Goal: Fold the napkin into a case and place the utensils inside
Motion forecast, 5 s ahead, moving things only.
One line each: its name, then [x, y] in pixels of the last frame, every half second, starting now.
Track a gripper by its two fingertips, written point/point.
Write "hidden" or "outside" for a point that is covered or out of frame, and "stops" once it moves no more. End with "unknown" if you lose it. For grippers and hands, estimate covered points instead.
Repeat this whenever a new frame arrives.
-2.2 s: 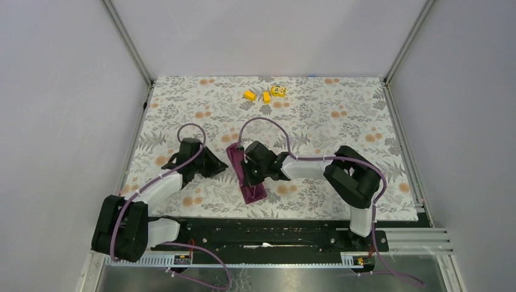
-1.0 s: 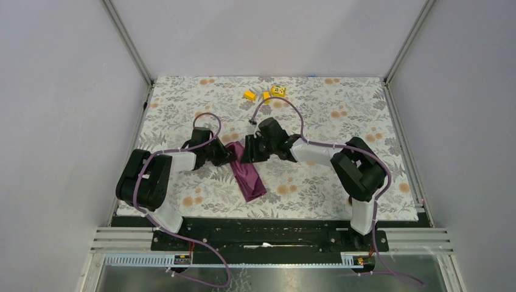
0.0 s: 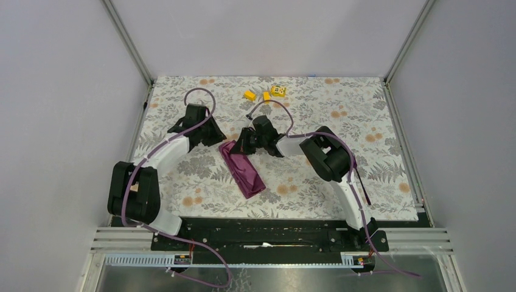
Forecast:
robot's left gripper: [221, 140]/[225, 138] [219, 150]/[221, 149] [219, 150]/[222, 149] [219, 150]/[222, 150] [221, 152]/[222, 151] [227, 149]/[227, 149] [220, 138]/[222, 138] [224, 150]/[224, 150] [223, 150]/[226, 148] [219, 160]/[224, 157] [226, 172]/[231, 168]
robot's right gripper: [230, 152]/[230, 152] [230, 152]/[230, 152] [229, 153]/[229, 153] [226, 151]/[226, 151] [225, 151]/[225, 151] [223, 151]/[223, 151] [224, 152]/[224, 152] [226, 153]/[226, 153] [233, 161]/[242, 156] [240, 180]/[247, 168] [247, 178]/[251, 171]

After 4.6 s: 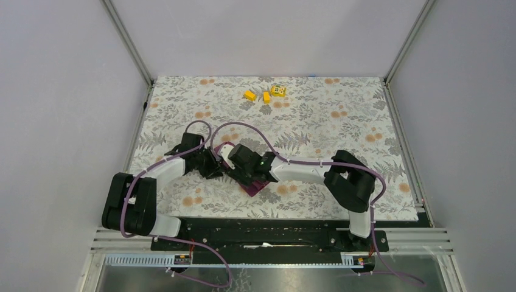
robot's left gripper: [223, 174]/[227, 170] [228, 175]/[233, 171] [235, 173]/[235, 173] [235, 174]/[235, 174] [230, 176]/[233, 174] [229, 153]/[230, 152] [229, 162]/[229, 162] [228, 162]/[228, 162] [228, 162]/[228, 162] [210, 143]/[214, 140] [196, 138]/[202, 134]
robot's right gripper: [242, 180]/[248, 169] [248, 177]/[250, 173] [246, 176]/[246, 176] [239, 180]/[239, 180] [238, 179]/[238, 179] [238, 178]/[238, 178] [235, 185]/[244, 175] [230, 183]/[240, 172] [234, 175]/[236, 173] stops

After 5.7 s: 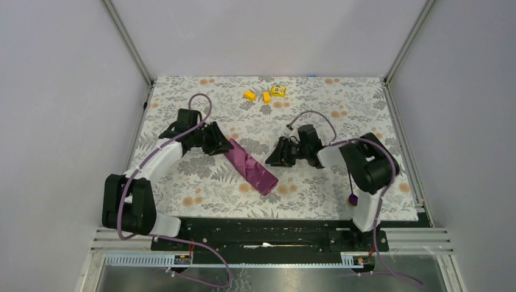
purple cloth napkin: [251, 167] [250, 167] [250, 166] [249, 165] [252, 158] [252, 158] [237, 164] [227, 168] [229, 170] [226, 173] [222, 175]
robot's left gripper: [229, 150]/[233, 147] [238, 148]/[240, 147] [236, 142]/[240, 139] [231, 144]/[234, 141] [222, 151]/[228, 148] [227, 146]/[235, 142] [221, 170]/[229, 166] [219, 170]/[225, 167] [220, 187]/[224, 183] [220, 192]/[224, 188] [212, 166]/[220, 159]
robot's right gripper: [265, 162]/[270, 164] [253, 181]/[258, 179] [262, 185]/[267, 183] [264, 183]/[270, 181] [277, 157]/[286, 154] [271, 168]/[284, 171] [260, 155]/[269, 159] [235, 163]/[245, 163] [233, 142]/[241, 146] [221, 144]/[228, 149] [217, 157]/[225, 159]

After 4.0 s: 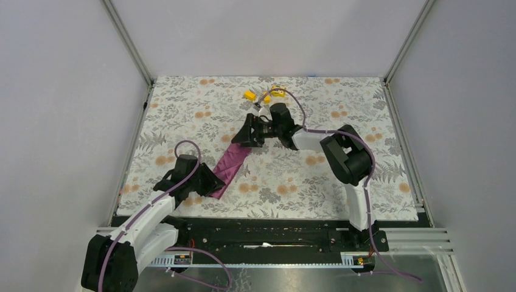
purple cloth napkin: [229, 170] [225, 173] [222, 175] [217, 180] stops
purple spoon: hidden hidden [352, 184] [352, 184] [352, 184] [352, 184] [352, 184] [351, 184] [346, 183] [320, 176] [294, 180]
robot's left gripper: [220, 187]/[224, 183] [220, 192]/[224, 188] [211, 164]/[219, 158] [200, 158]/[210, 151] [205, 150]/[217, 145] [219, 154]/[231, 153] [225, 159]/[236, 161] [224, 159]/[236, 161] [224, 159]/[236, 161] [217, 156]/[231, 157] [184, 151]/[201, 147]
robot's right gripper: [232, 142]/[239, 146] [221, 144]/[228, 149] [216, 158]/[225, 160] [207, 172]/[215, 172] [238, 128]/[255, 125] [349, 156]/[369, 164] [354, 169]/[368, 175] [348, 160]/[358, 167] [343, 177]/[348, 179] [313, 170]/[313, 170] [274, 182]/[277, 176]

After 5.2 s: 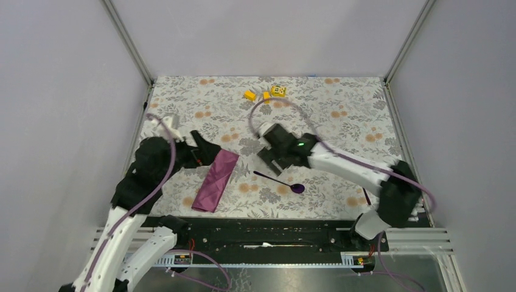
purple spoon: [281, 182] [281, 182] [281, 182] [279, 183] [272, 182] [260, 170] [237, 159] [227, 158] [225, 161] [222, 165] [218, 169]
robot's left gripper: [201, 148]/[221, 146] [265, 171]/[275, 186] [284, 173]/[287, 187] [284, 179]/[285, 185] [274, 184]/[274, 184] [270, 164]/[270, 164] [237, 145]/[237, 145] [232, 148]/[232, 148] [231, 155]/[231, 155] [229, 156]/[229, 156] [223, 162]/[223, 162]
robot's right gripper: [276, 167]/[290, 153] [337, 145]/[360, 151] [341, 147]/[365, 154] [341, 146]/[365, 154] [341, 146]/[365, 154] [338, 148]/[362, 155] [294, 173]/[312, 171] [252, 188]/[253, 188] [226, 182]/[226, 182] [226, 177]/[226, 177] [225, 173]/[225, 173]

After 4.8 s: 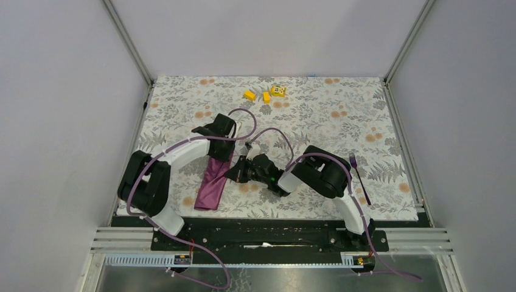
purple fork: [360, 178] [360, 178] [360, 178] [360, 178] [360, 178] [360, 178] [360, 178] [357, 178] [342, 171] [271, 137] [234, 139]
robot's left gripper: [225, 160]/[225, 160] [219, 166]/[219, 166] [213, 169]/[213, 169] [210, 168]/[214, 169] [217, 139]/[227, 140] [231, 148]/[240, 152] [235, 152]/[243, 158] [232, 152]/[240, 159] [226, 151]/[237, 157] [193, 154]/[204, 148] [197, 181]/[198, 180]
robot's right gripper: [225, 174]/[225, 174] [225, 173]/[225, 173] [224, 173]/[224, 173] [224, 172]/[225, 172] [284, 128]/[304, 135] [347, 151]/[367, 160] [351, 168]/[365, 172] [354, 174]/[359, 175] [350, 172]/[350, 172] [269, 128]/[269, 128] [238, 134]/[238, 134]

